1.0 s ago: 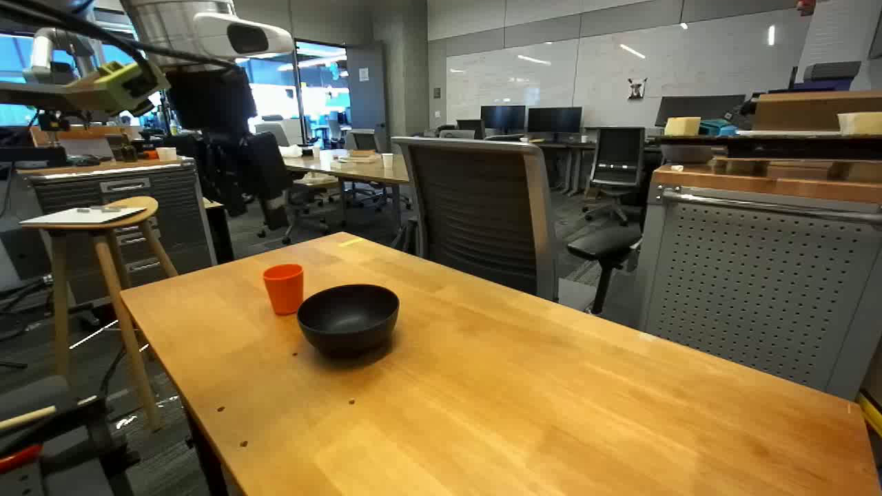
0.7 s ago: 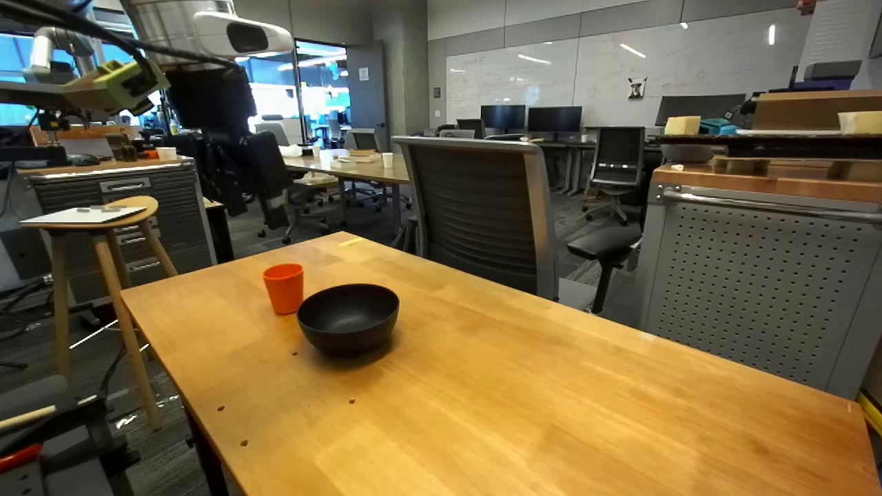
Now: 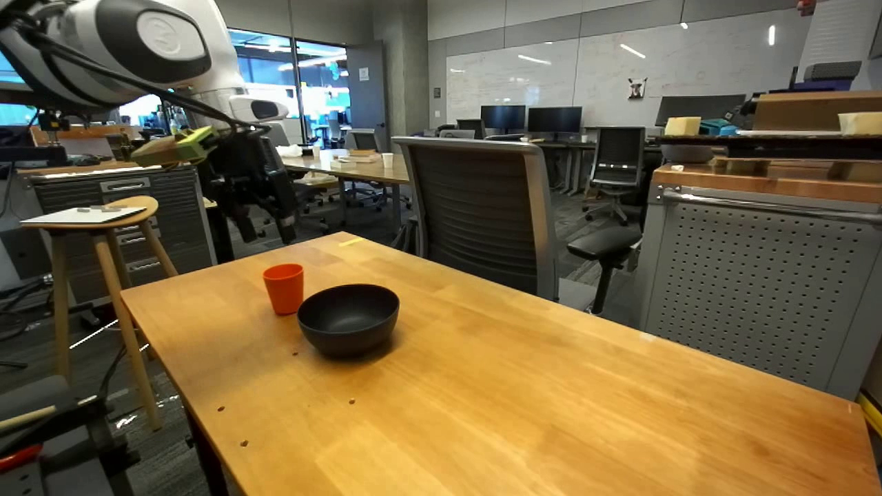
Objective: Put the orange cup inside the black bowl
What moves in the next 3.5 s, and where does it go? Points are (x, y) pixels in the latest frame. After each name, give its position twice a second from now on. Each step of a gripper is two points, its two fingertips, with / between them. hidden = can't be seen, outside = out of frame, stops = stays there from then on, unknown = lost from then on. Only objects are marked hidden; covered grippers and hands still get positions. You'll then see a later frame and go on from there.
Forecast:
orange cup: (284, 289) (284, 289) (287, 291) (297, 271) (314, 249) (353, 295) (333, 309) (341, 310)
gripper: (290, 240)/(253, 241) (328, 264)/(291, 269) (325, 303)/(301, 303) (311, 301)/(307, 301) (336, 262)/(335, 262) (375, 320)/(374, 320) (348, 328)/(343, 326) (364, 267)/(338, 271)

